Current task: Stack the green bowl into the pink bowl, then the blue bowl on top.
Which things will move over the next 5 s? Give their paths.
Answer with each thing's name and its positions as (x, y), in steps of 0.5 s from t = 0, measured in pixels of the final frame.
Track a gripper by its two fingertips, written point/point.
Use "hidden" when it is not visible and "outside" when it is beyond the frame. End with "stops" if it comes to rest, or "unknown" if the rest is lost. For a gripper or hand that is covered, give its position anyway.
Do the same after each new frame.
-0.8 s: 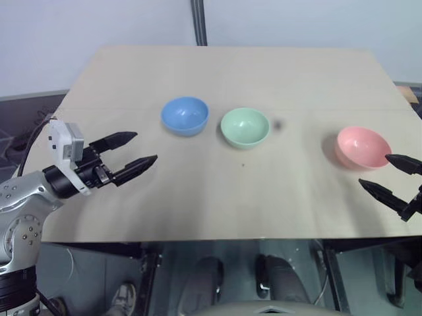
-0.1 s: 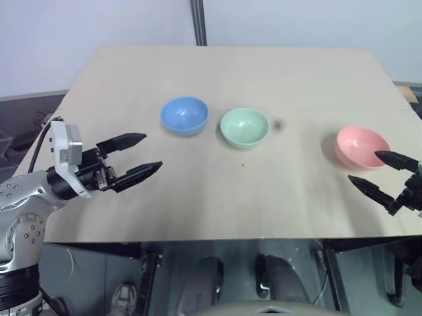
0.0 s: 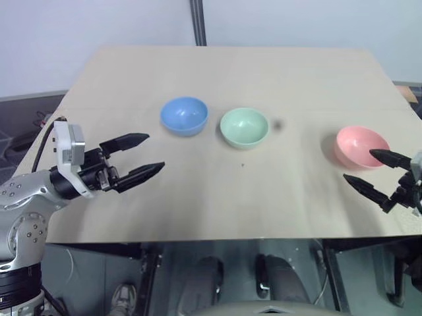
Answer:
pink bowl: (362, 149) (362, 149) (316, 154) (270, 159) (250, 162) (249, 162) (245, 162) (243, 161) (246, 161) (250, 161) (251, 161)
green bowl: (245, 128) (245, 128) (241, 126) (238, 124) (234, 123) (233, 123) (229, 122) (227, 122) (230, 120) (234, 119) (245, 115)
blue bowl: (185, 117) (185, 117) (183, 117) (181, 117) (179, 117) (177, 117) (173, 118) (170, 118) (175, 117) (179, 116) (178, 116)
left gripper: (150, 136)/(166, 163) (180, 146)/(186, 185) (176, 143)/(185, 178) (172, 139)/(184, 172) (164, 138)/(179, 167) (154, 143)/(172, 170) (148, 145)/(169, 171) (151, 138)/(173, 162) (185, 131)/(195, 147) (218, 124)/(217, 132) (232, 132)/(231, 139)
right gripper: (369, 151)/(343, 174) (348, 145)/(330, 159) (307, 154)/(293, 173) (267, 163)/(257, 187) (240, 135)/(229, 159) (241, 103)/(230, 127) (247, 101)/(241, 126) (256, 100)/(250, 126) (286, 114)/(270, 139) (316, 128)/(289, 152) (330, 132)/(300, 155)

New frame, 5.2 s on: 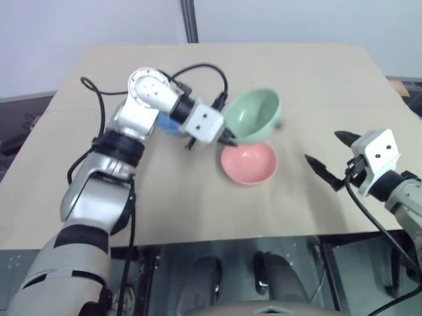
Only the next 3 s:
green bowl: (252, 117) (250, 157) (247, 157) (251, 157) stops
blue bowl: (177, 117) (177, 117) (177, 116) (182, 114) (198, 112) (246, 126) (251, 153)
left gripper: (236, 138)/(237, 145) (235, 137)/(225, 159) (204, 117)/(199, 140) (183, 121)/(182, 134) (194, 131)/(192, 137) (230, 142)/(229, 152) (226, 132)/(220, 161)
right gripper: (334, 132)/(305, 155) (324, 133)/(297, 158) (301, 133)/(280, 162) (287, 125)/(268, 157) (290, 124)/(270, 155) (300, 126)/(277, 155) (309, 139)/(288, 167)

